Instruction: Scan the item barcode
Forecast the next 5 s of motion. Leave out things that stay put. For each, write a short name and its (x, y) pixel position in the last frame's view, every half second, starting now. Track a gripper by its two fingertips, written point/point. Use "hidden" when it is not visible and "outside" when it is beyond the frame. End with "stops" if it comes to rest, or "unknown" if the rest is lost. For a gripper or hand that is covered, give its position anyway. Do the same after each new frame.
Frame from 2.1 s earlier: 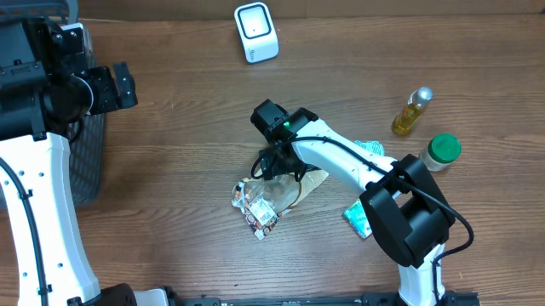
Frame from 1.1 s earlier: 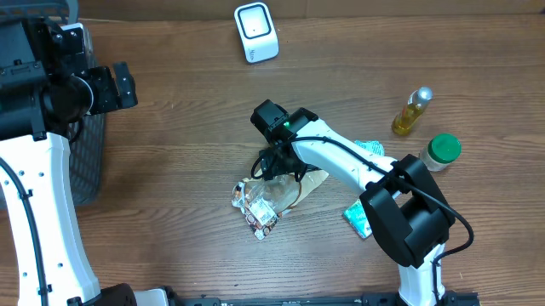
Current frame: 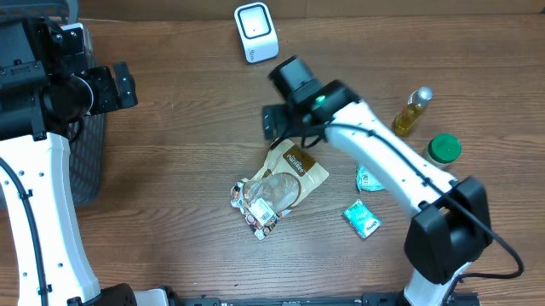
robot's left gripper: (82, 94)/(133, 84) (89, 94)/(138, 81) (168, 129)/(168, 129) (227, 165)/(227, 165) (239, 183)/(239, 183) (244, 190)/(244, 190) (239, 179)/(239, 179) (239, 161)/(239, 161) (232, 179)/(232, 179) (233, 190)/(233, 190) (233, 189)/(234, 189)
robot's right gripper: (273, 125)/(315, 125) (295, 120)/(334, 122) (291, 134)/(327, 133) (290, 142)/(326, 142) (288, 148)/(322, 148) (287, 152)/(321, 153) (286, 156)/(320, 158) (281, 160)/(315, 163) stops

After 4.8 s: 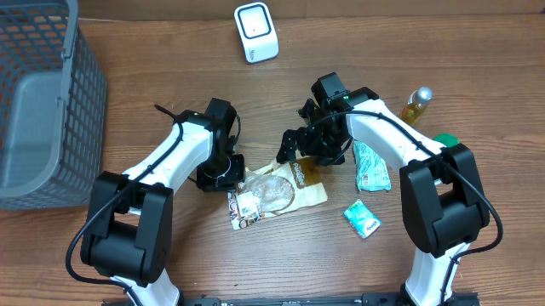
beige and brown snack pouch: (278, 190) (275, 193) (275, 193) (277, 191) (273, 192) (272, 191) (271, 188) (270, 186) stops
robot's left gripper: (233, 190)/(234, 190) (232, 190)/(234, 189) (231, 190)/(234, 190) (232, 190)/(234, 190) (232, 190)/(233, 190) (231, 190)/(233, 190) (231, 189)/(234, 189) (231, 189)/(235, 188) (230, 189)/(236, 188) (226, 161)/(227, 161) (172, 136)/(186, 132)
robot's right gripper: (281, 160)/(314, 164) (273, 171)/(304, 175) (274, 166)/(304, 173) (291, 169)/(326, 176) (279, 181)/(310, 185) (272, 182)/(289, 186) (271, 176)/(284, 178) stops

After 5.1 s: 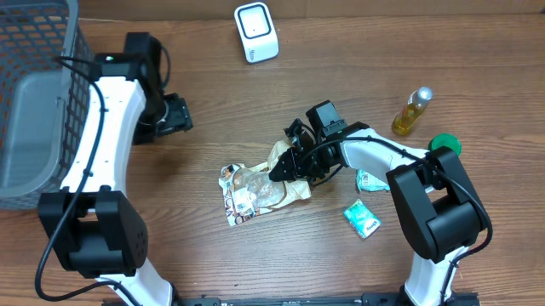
beige and brown snack pouch: (267, 185) (265, 184) (276, 168) (284, 157) (284, 157) (283, 158) (288, 141) (303, 100) (290, 31) hidden hidden
robot's left gripper: (154, 139)/(186, 129) (140, 141)/(181, 126) stops
robot's right gripper: (273, 178)/(281, 179) (272, 176)/(280, 177) (273, 162)/(277, 164) (294, 150)/(296, 151) (294, 152)/(293, 152) (295, 152)/(294, 153) (293, 151)/(293, 151) (302, 129)/(302, 129) (289, 34)/(289, 34) (263, 7)/(263, 7) (256, 14)/(256, 14)

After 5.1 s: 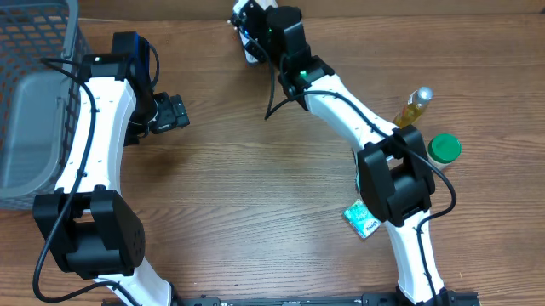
beige and brown snack pouch: hidden hidden (242, 51) (264, 107) (265, 108) (265, 108) (286, 129) (316, 156) (320, 154) stops
robot's right gripper: (250, 17)/(250, 17) (236, 12)/(236, 12) (228, 3)/(228, 3) (234, 25)/(234, 25) (262, 87)/(265, 86) (254, 69)/(260, 67) (275, 106)/(284, 103) (290, 135)/(318, 127) (293, 109)/(331, 103) stops

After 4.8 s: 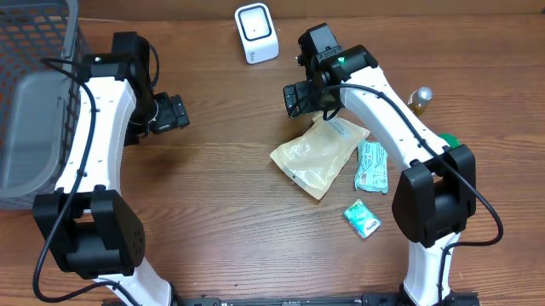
robot's left gripper: (140, 141)/(181, 126) (140, 141)/(181, 126) (140, 140)/(181, 126) (102, 130)/(153, 110) (51, 216)/(116, 193) (56, 212)/(115, 194) (23, 216)/(92, 219) (47, 195)/(113, 205) (82, 181)/(137, 185) (121, 173)/(163, 166) (133, 184)/(176, 176)

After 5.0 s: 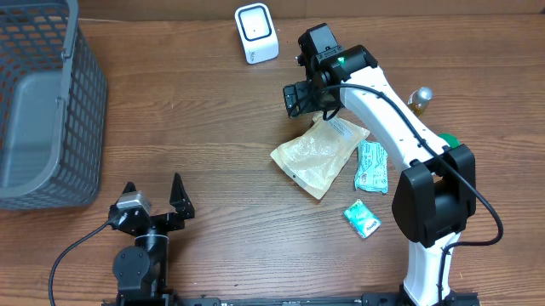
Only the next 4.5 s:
robot's right gripper: (292, 108)/(330, 103) (292, 108)/(330, 103) (292, 108)/(330, 103) (292, 108)/(330, 103) (292, 108)/(330, 103) (292, 107)/(331, 102) (323, 63)/(375, 56) (434, 92)/(501, 88) (429, 170)/(487, 171) (425, 165)/(481, 161)

